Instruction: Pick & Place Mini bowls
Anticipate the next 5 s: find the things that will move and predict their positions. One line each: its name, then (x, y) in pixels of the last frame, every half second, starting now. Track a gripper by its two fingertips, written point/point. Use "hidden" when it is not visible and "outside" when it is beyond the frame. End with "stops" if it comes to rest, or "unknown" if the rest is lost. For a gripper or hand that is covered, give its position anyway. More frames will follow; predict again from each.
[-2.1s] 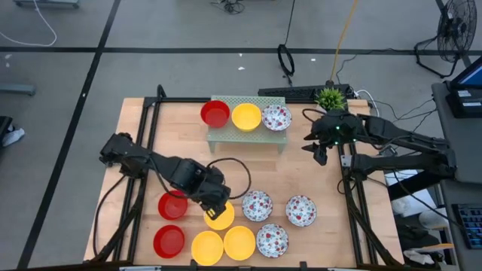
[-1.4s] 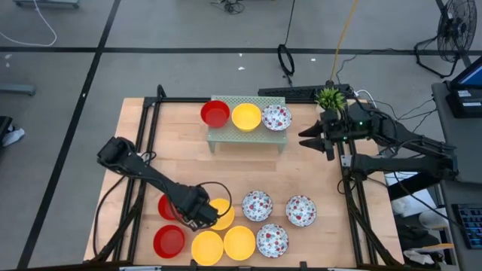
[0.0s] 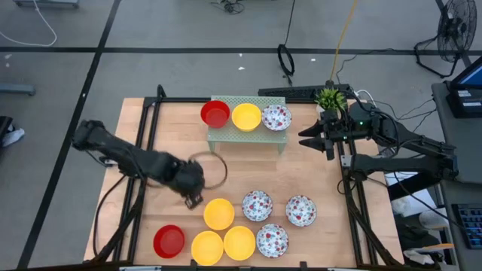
red mini bowl: hidden (197, 115) (210, 115) (214, 116) stops
robot's left gripper: (191, 188)/(192, 189) (207, 130)/(207, 130) (214, 120)/(214, 120) (218, 123)/(218, 123) (223, 126)/(223, 126) (220, 122)/(220, 122) (219, 129)/(219, 129) (221, 122)/(222, 127) (214, 133)/(216, 140) (200, 178)/(203, 185) (184, 229)/(189, 235)

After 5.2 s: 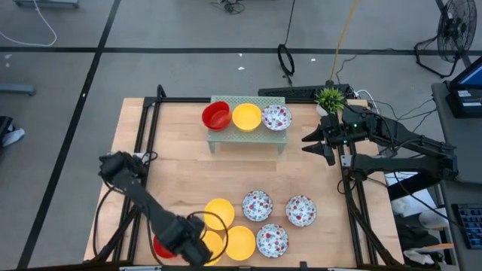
red mini bowl: (169, 241) (168, 241) (167, 242) (166, 240) (163, 239) (155, 237) (155, 237) (157, 235) (159, 232) (168, 215) (192, 166)
robot's left gripper: (180, 247)/(186, 252) (176, 251)/(181, 257) (175, 243)/(179, 249) (175, 243)/(179, 249) (178, 238)/(183, 244) (173, 236)/(178, 242) (166, 243)/(172, 247) (163, 241)/(169, 245) (168, 240)/(169, 240) (176, 225)/(176, 225) (201, 177)/(201, 177)

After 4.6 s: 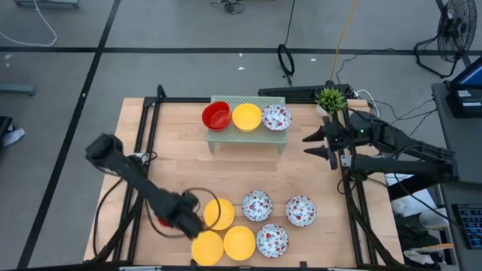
red mini bowl: (169, 212) (195, 159) (212, 109) (214, 110) (212, 109) (212, 109) (213, 112) stops
robot's left gripper: (179, 220)/(179, 220) (205, 170)/(205, 170) (218, 124)/(218, 124) (217, 124)/(217, 124) (213, 121)/(213, 122) (211, 119)/(211, 119) (212, 119)/(212, 124) (217, 116)/(219, 120) (219, 162)/(220, 166) stops
robot's right gripper: (304, 150)/(303, 141) (305, 151)/(304, 140) (305, 150)/(304, 140) (305, 150)/(304, 140) (305, 150)/(304, 140) (305, 150)/(304, 140) (305, 150)/(304, 140) (305, 150)/(304, 140) (300, 162)/(299, 152) (308, 199)/(307, 190) (308, 235)/(306, 225)

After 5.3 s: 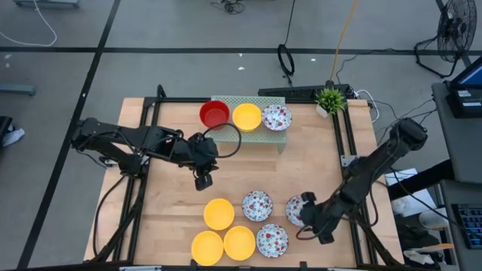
floral patterned mini bowl: (300, 211) (300, 211) (298, 203) (295, 196) (293, 162) (291, 123) (284, 108) (279, 113) (276, 118) stops
robot's right gripper: (304, 231)/(301, 221) (305, 231)/(301, 222) (303, 227)/(300, 222) (298, 219)/(298, 218) (289, 176)/(289, 176) (289, 132)/(289, 132) (282, 118)/(282, 118) (272, 126)/(272, 126) (270, 132)/(271, 130) (278, 124)/(281, 116) (285, 196)/(279, 189)

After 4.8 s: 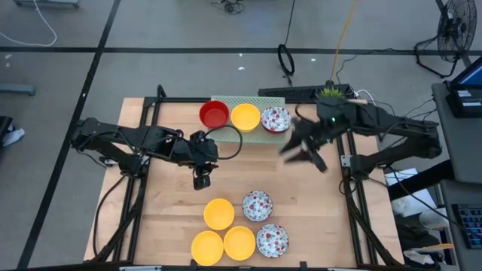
floral patterned mini bowl: (257, 205) (257, 205) (257, 205) (257, 205) (257, 205) (257, 200) (261, 179) (274, 147) (284, 121) (280, 118) (277, 115)
robot's right gripper: (284, 163)/(280, 155) (284, 215)/(281, 208) (279, 213)/(275, 206) (273, 211)/(268, 206) (275, 211)/(270, 207) (266, 205)/(263, 202) (263, 204)/(263, 204) (266, 186)/(266, 186) (285, 129)/(285, 129) (285, 116)/(285, 116) (277, 125)/(277, 125)

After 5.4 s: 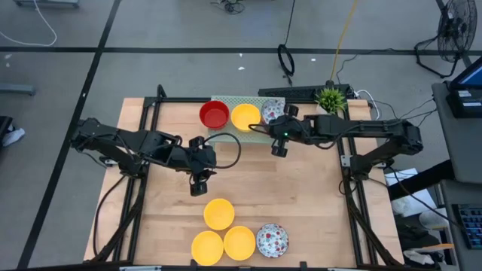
floral patterned mini bowl: (272, 240) (272, 240) (272, 240) (272, 240) (272, 240) (272, 240) (272, 240) (271, 238) (265, 223) (268, 207) (272, 185)
robot's left gripper: (216, 167)/(217, 172) (216, 167)/(217, 172) (216, 167)/(217, 172) (216, 167)/(217, 172) (216, 168)/(217, 173) (214, 178)/(214, 182) (211, 185)/(212, 190) stops
robot's right gripper: (272, 127)/(272, 127) (273, 127)/(273, 126) (276, 124)/(279, 116) (280, 193)/(278, 184) (290, 253)/(285, 245) (284, 263)/(280, 256) (280, 258)/(276, 250) (283, 250)/(280, 243) (275, 235)/(273, 231) (272, 223)/(272, 223) (272, 190)/(272, 190)

